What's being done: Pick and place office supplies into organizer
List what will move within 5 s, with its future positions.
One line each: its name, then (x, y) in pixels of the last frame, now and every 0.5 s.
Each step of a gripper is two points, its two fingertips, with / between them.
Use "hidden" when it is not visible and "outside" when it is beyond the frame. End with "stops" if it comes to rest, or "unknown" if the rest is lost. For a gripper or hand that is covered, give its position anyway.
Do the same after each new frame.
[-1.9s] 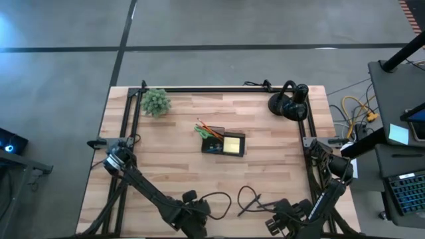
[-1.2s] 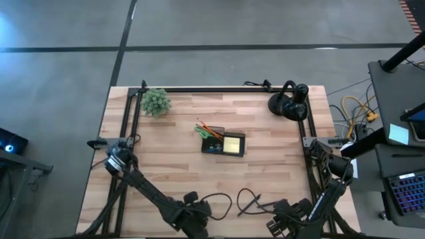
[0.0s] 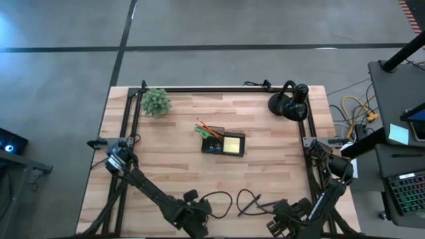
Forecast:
green-handled scissors: (205, 133) (205, 133) (205, 133) hidden (204, 131) (205, 132) (206, 136) (206, 140) stops
robot's left gripper: (205, 212)/(205, 215) (216, 193)/(217, 195) (219, 152)/(220, 154) (214, 144)/(215, 146) (212, 141)/(214, 144) (218, 148)/(221, 153) (219, 159)/(222, 165) (209, 155)/(212, 161) (202, 188)/(205, 194) (194, 195)/(197, 201) (185, 191)/(188, 196)
robot's right gripper: (281, 212)/(289, 207) (285, 215)/(294, 211) (281, 213)/(289, 207) (282, 211)/(290, 205) (282, 210)/(290, 205) (281, 210)/(289, 204) (282, 217)/(289, 211) (278, 223)/(284, 216) (293, 217)/(293, 207) (287, 212)/(287, 202) (285, 211)/(283, 201)

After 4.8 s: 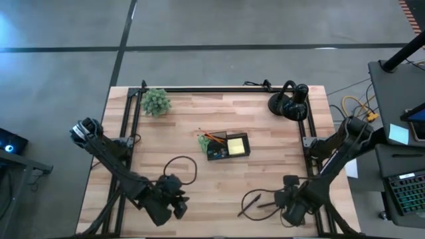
black pen: (272, 203) (272, 203) (272, 203) (267, 204) (260, 204) (248, 186) hidden (214, 137) (218, 115) (226, 117) (233, 124)
robot's left gripper: (186, 193)/(189, 198) (185, 190)/(189, 195) (185, 191)/(188, 195) (185, 191)/(188, 195) (185, 190)/(188, 195) (178, 176)/(181, 180) (165, 162)/(169, 166) (152, 152)/(156, 157) stops
robot's right gripper: (288, 208)/(287, 198) (281, 208)/(279, 199) (280, 207)/(279, 201) (279, 204)/(279, 203) (276, 213)/(276, 212) (250, 193)/(250, 192) (230, 169)/(231, 169) (224, 148)/(225, 147) (228, 112)/(228, 111) (232, 113)/(232, 113) (242, 128)/(241, 128)

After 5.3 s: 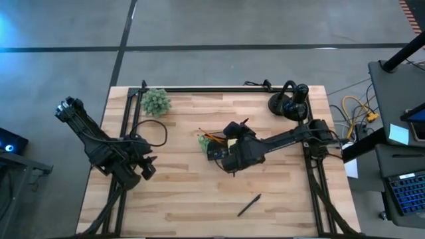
black pen: (237, 128) (233, 128) (230, 128) (225, 130) (213, 137) stops
robot's left gripper: (153, 152)/(157, 157) (154, 151)/(157, 156) (154, 150)/(158, 155) (155, 150)/(159, 155) (155, 151)/(159, 156) (156, 151)/(160, 156) (158, 154)/(162, 158) (160, 159)/(163, 164) stops
robot's right gripper: (242, 124)/(242, 124) (237, 123)/(237, 123) (234, 125)/(233, 124) (232, 125)/(231, 125) (228, 128)/(226, 126) (239, 144)/(238, 139) (254, 198)/(256, 193) (264, 215)/(261, 210) (257, 208)/(254, 203) (254, 206)/(251, 201) (254, 205)/(252, 203)

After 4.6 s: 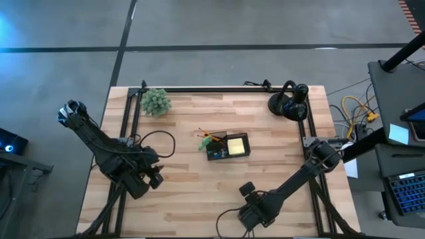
black pen: hidden hidden hidden (246, 164) (235, 136) (231, 126) (229, 126) (224, 132) (218, 138) stops
robot's left gripper: (160, 161)/(164, 166) (160, 161)/(164, 166) (160, 161)/(164, 166) (162, 163)/(165, 168) (162, 164)/(166, 168) (162, 163)/(166, 168) (162, 162)/(166, 167) (163, 162)/(166, 167) (163, 162)/(167, 167) (168, 166)/(172, 170) (178, 175)/(180, 181)
robot's right gripper: (254, 206)/(251, 202) (253, 204)/(252, 203) (256, 191)/(256, 191) (249, 165)/(249, 164) (236, 126)/(235, 125) (236, 124)/(236, 123) (231, 123)/(230, 123) (230, 127)/(229, 126) (227, 133)/(224, 131) (235, 153)/(236, 149) (238, 194)/(239, 189)

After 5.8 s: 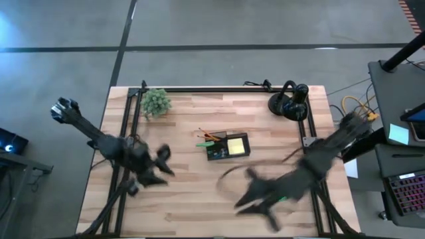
robot's left gripper: (176, 179)/(171, 186) (159, 150)/(155, 157) (156, 149)/(152, 156) (164, 142)/(161, 148) (168, 141)/(166, 147) (169, 144)/(168, 150) stops
robot's right gripper: (236, 215)/(234, 210) (264, 159)/(263, 156) (253, 150)/(252, 148) (246, 133)/(246, 132) (253, 138)/(252, 137) (261, 140)/(260, 138) (257, 145)/(257, 143) (257, 145)/(256, 144) (262, 144)/(262, 142) (273, 135)/(272, 133) (278, 133)/(278, 131)

